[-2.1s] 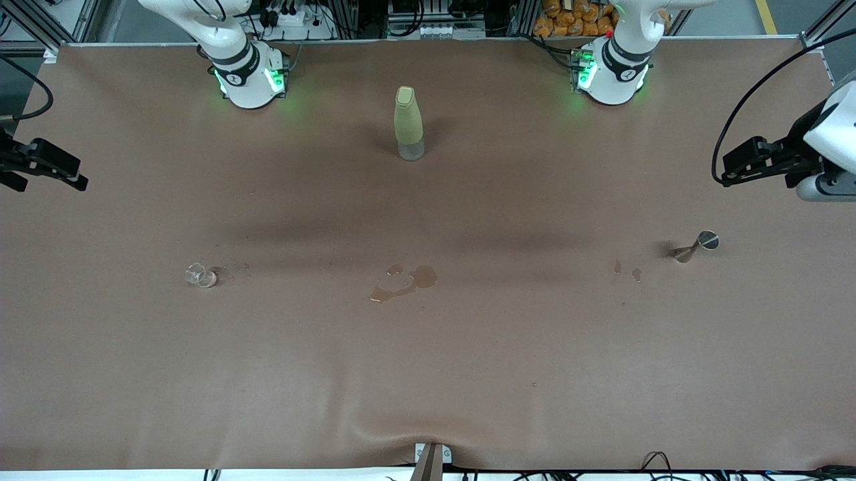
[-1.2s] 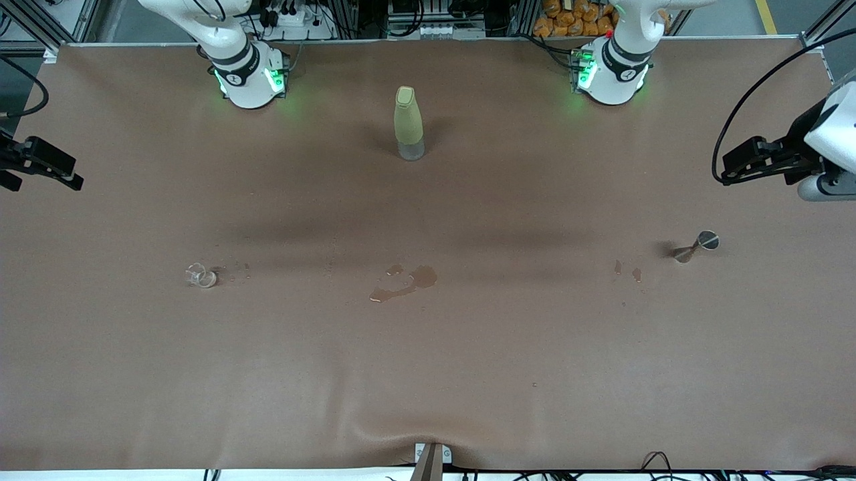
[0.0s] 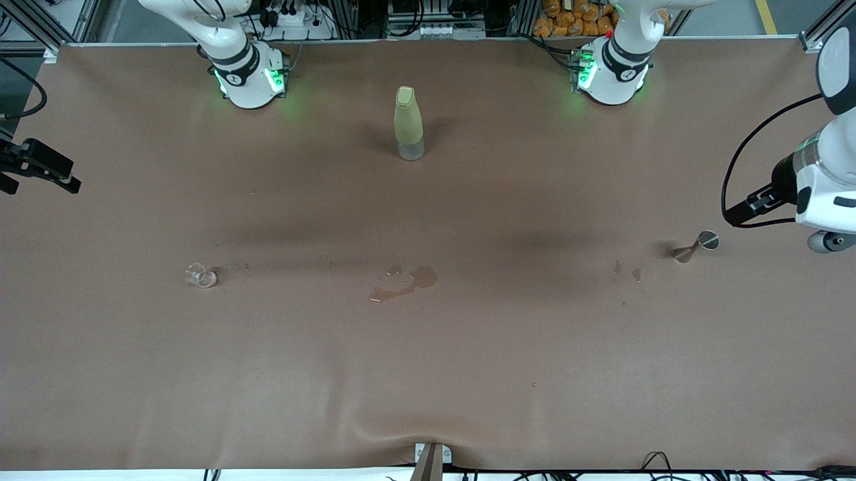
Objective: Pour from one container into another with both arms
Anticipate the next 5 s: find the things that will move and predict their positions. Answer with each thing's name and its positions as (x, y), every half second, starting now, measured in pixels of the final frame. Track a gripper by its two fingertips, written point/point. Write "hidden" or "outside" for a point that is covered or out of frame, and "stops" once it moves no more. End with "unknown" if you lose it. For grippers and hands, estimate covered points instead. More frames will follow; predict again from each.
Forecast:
robot's left gripper: (733, 218)/(780, 190) (722, 230)/(759, 194) (717, 234)/(758, 202) (763, 223)/(812, 209) (803, 211)/(843, 212) (802, 206)/(832, 225) (786, 213)/(808, 241) (780, 219)/(796, 250) (747, 232)/(758, 264) (722, 235)/(729, 268) (706, 227)/(708, 261)
robot's right gripper: (19, 190)/(76, 189) (7, 182)/(66, 178) outside/(39, 162) outside/(16, 146) outside/(3, 144) outside/(1, 152) (7, 221)/(28, 175) (24, 234)/(43, 190) (72, 256)/(86, 215) (117, 274)/(128, 236) (139, 285)/(153, 251)

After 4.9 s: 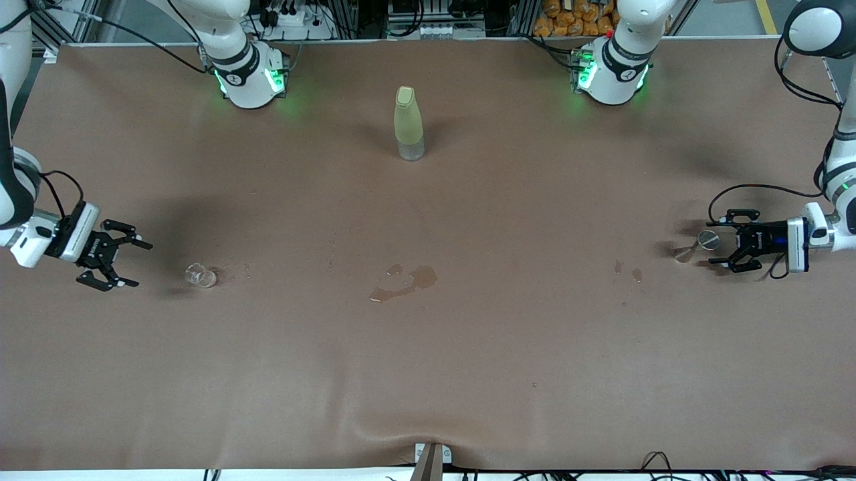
robot's left gripper: (707, 227)/(710, 261) (704, 232)/(707, 266) (700, 232)/(704, 267) (697, 233)/(703, 268) (691, 236)/(697, 271) (689, 237)/(695, 269) (686, 242)/(691, 264) stops
robot's right gripper: (138, 284)/(151, 249) (156, 285)/(171, 252) (171, 286)/(186, 254) (175, 289)/(191, 258) (179, 292)/(196, 262) (187, 292)/(203, 261) (193, 297)/(211, 266) (198, 300)/(216, 270) (201, 303)/(219, 272) (205, 304)/(223, 273) (213, 300)/(224, 280)

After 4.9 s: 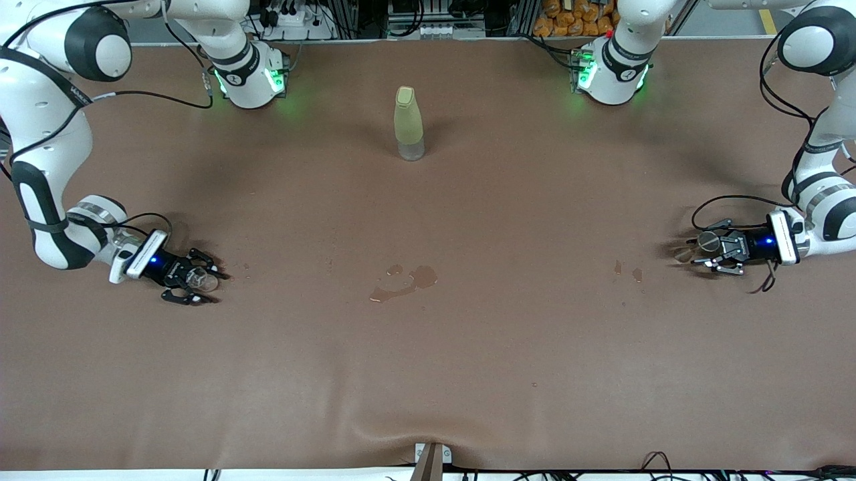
small clear glass cup: (202, 281) (200, 279) (204, 279) (206, 272) (210, 253) (208, 224) (222, 216) (245, 217) (268, 218) (297, 218) (326, 218)
metal jigger: (697, 247) (698, 252) (701, 255) (704, 276) (693, 297) (653, 310) (584, 305) (501, 293) (418, 280) (394, 269) (382, 261)
robot's left gripper: (689, 243)/(693, 262) (688, 248)/(691, 257) (690, 251)/(692, 259) (693, 272)/(695, 281) (683, 294)/(685, 304) (649, 310)/(652, 319) (551, 325)/(554, 334) (471, 306)/(473, 315) (408, 280)/(409, 289) (394, 273)/(395, 281) (372, 260)/(373, 269)
robot's right gripper: (211, 301)/(224, 279) (219, 294)/(223, 288) (227, 293)/(230, 288) (232, 284)/(234, 278) (243, 260)/(243, 253) (238, 227)/(238, 219) (247, 213)/(247, 206) (267, 212)/(266, 204) (303, 222)/(303, 215) (331, 226)/(332, 219) (362, 225)/(363, 218)

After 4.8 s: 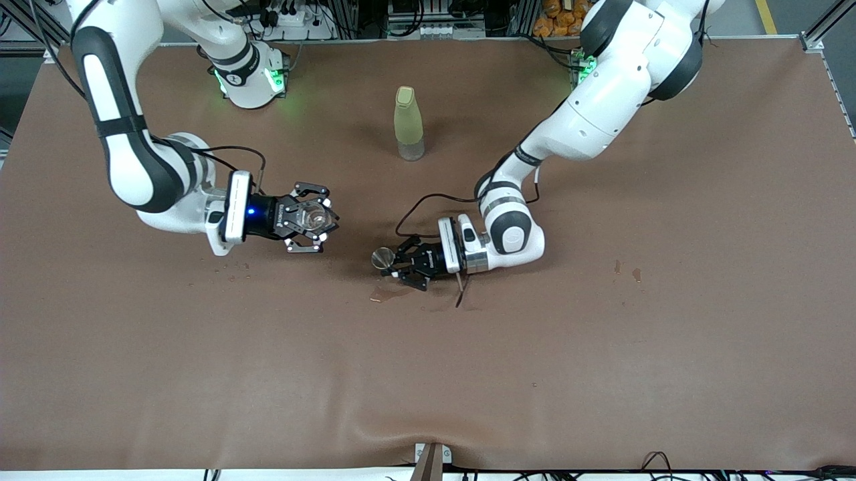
small clear glass cup: (314, 218) (341, 219) (362, 220) (372, 220) stops
robot's right gripper: (349, 224)/(350, 217) (380, 225)/(381, 218) (394, 230)/(396, 224) (403, 229)/(404, 223) (402, 227)/(403, 221) (402, 226)/(403, 220) (403, 224)/(404, 218) (404, 223)/(404, 217) (405, 222)/(405, 216) stops

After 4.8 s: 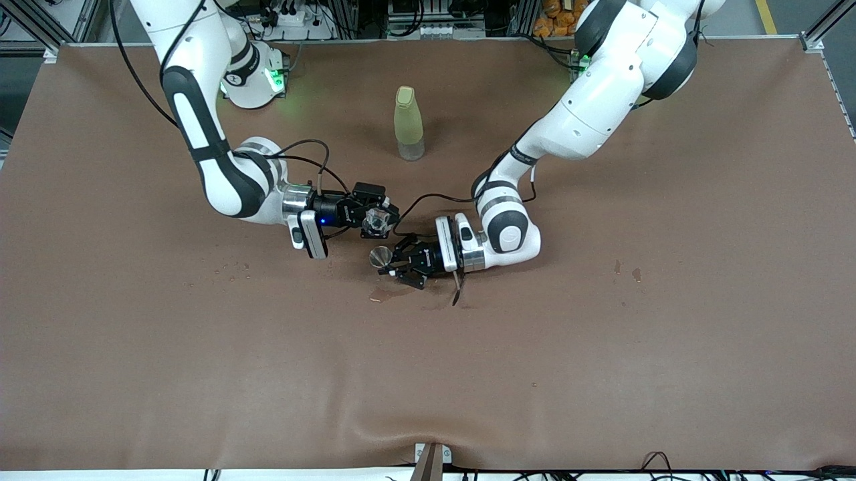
small clear glass cup: (376, 222) (377, 222) (378, 222) (379, 222) (380, 222) (381, 222) (381, 222) (382, 221) (379, 222) (335, 229) (264, 224)
metal jigger: (381, 262) (382, 262) (382, 263) (383, 263) (383, 261) (384, 260) (384, 259) (385, 258) (386, 259) (418, 288) (492, 300)
robot's left gripper: (376, 263)/(377, 272) (377, 264)/(378, 272) (377, 264)/(378, 272) (378, 265)/(379, 273) (379, 264)/(381, 272) (380, 261)/(381, 269) (380, 260)/(381, 268) (381, 259)/(382, 267) (382, 259)/(383, 267) (409, 288)/(411, 296) (461, 313)/(464, 322)
robot's right gripper: (408, 217)/(408, 212) (409, 216)/(408, 211) (409, 215)/(408, 211) (411, 214)/(410, 210) (411, 213)/(410, 210) (412, 213)/(411, 211) (412, 213)/(411, 211) (412, 213)/(411, 212) (413, 213)/(412, 208) (370, 231)/(370, 224) (287, 230)/(287, 223)

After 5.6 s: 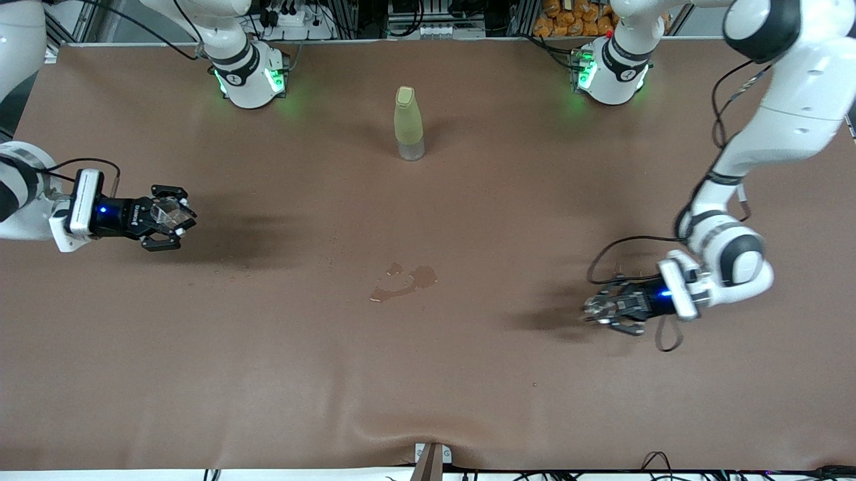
small clear glass cup: (170, 215) (179, 225) (189, 235) (203, 245) (216, 252) (221, 256) (221, 259) stops
metal jigger: (594, 313) (634, 287) (652, 270) (646, 264) (643, 260) stops
robot's left gripper: (582, 311)/(585, 320) (652, 282)/(655, 291) (639, 267)/(641, 275) (635, 261)/(636, 269) (632, 257)/(633, 265) (635, 256)/(636, 263) (636, 252)/(637, 261) (636, 250)/(638, 261) (636, 247)/(639, 264) (643, 238)/(648, 273) (670, 244)/(674, 280)
robot's right gripper: (203, 221)/(204, 215) (203, 232)/(204, 226) (218, 242)/(219, 237) (229, 252)/(229, 247) (244, 260)/(245, 254) (245, 263)/(246, 257) (244, 267)/(245, 261) (239, 277)/(242, 252) (226, 284)/(231, 252) (199, 282)/(203, 248) (145, 272)/(151, 235)

